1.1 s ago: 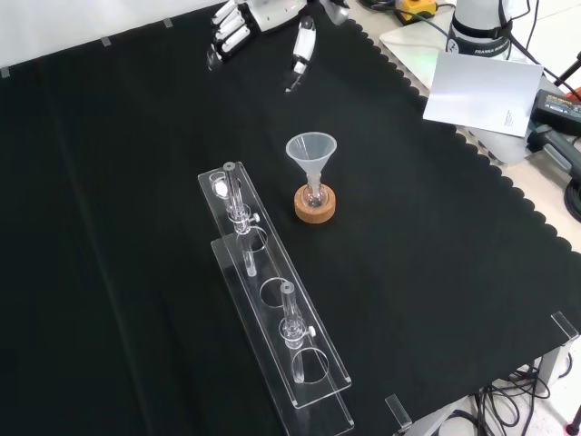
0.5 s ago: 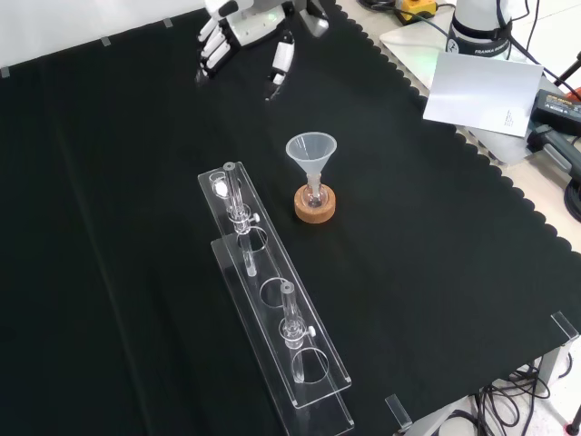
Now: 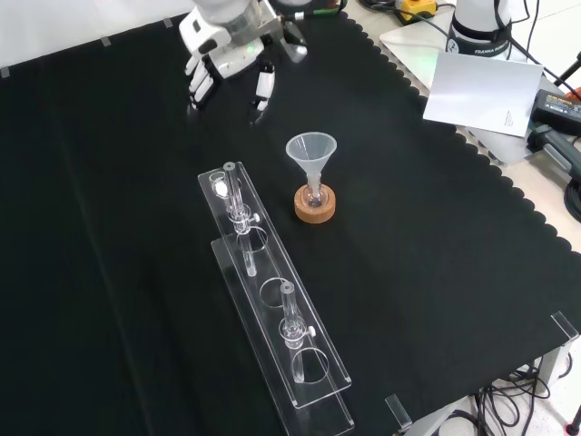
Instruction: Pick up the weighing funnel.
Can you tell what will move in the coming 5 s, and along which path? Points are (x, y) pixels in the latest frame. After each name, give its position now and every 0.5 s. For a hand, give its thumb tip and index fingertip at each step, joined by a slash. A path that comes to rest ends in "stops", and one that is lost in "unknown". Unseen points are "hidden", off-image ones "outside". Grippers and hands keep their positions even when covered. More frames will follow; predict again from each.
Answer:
small glass weighing funnel with white powder: (221, 189) (221, 189) (221, 189) (221, 189) (221, 189) (221, 189) (221, 189) (221, 189) (221, 190) (220, 184) (216, 170)
white five-fingered robot hand: (252, 124)/(191, 119) (252, 155)/(193, 158) (251, 177)/(194, 183) (251, 182)/(196, 187) (249, 184)/(200, 189) (247, 185)/(202, 190) (245, 185)/(204, 192) (243, 185)/(205, 192) (242, 185)/(206, 192) (239, 180)/(204, 186) (235, 168)/(200, 172)

